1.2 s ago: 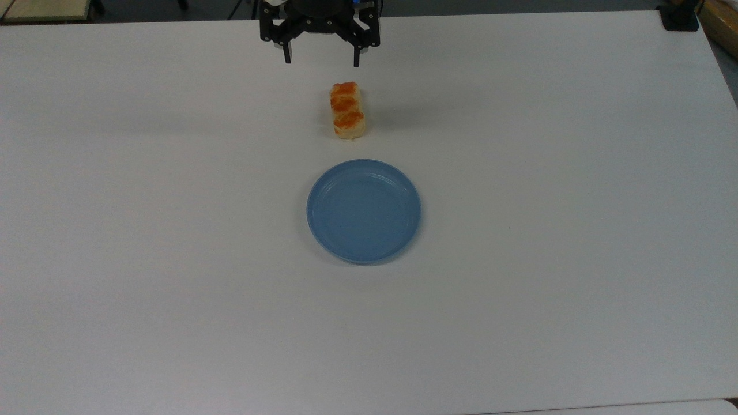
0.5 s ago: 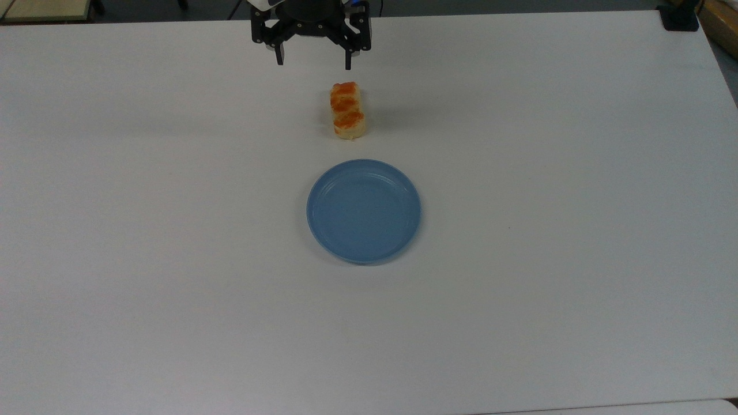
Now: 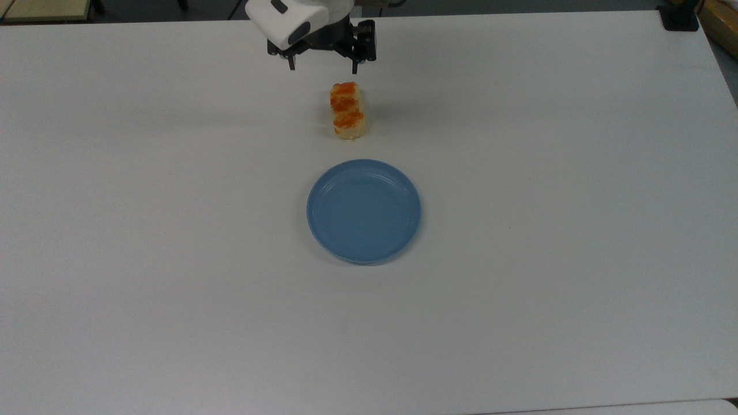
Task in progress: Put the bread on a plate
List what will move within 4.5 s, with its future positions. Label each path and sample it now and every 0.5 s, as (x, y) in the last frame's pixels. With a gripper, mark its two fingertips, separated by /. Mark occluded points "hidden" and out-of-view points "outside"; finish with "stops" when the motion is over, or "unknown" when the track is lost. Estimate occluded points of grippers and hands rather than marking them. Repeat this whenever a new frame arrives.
toasted bread piece: (348, 111) (348, 111) (348, 111) (348, 107) (350, 94) (355, 116) (359, 175) (364, 201) (370, 205) (370, 205)
gripper: (297, 68)/(355, 70) (317, 98)/(367, 98) (329, 102)/(374, 100) (345, 110)/(363, 110) (351, 87)/(360, 87) (351, 108)/(365, 108) (354, 189)/(371, 190) (345, 193)/(392, 198) (330, 171)/(388, 180) (276, 64)/(338, 78)

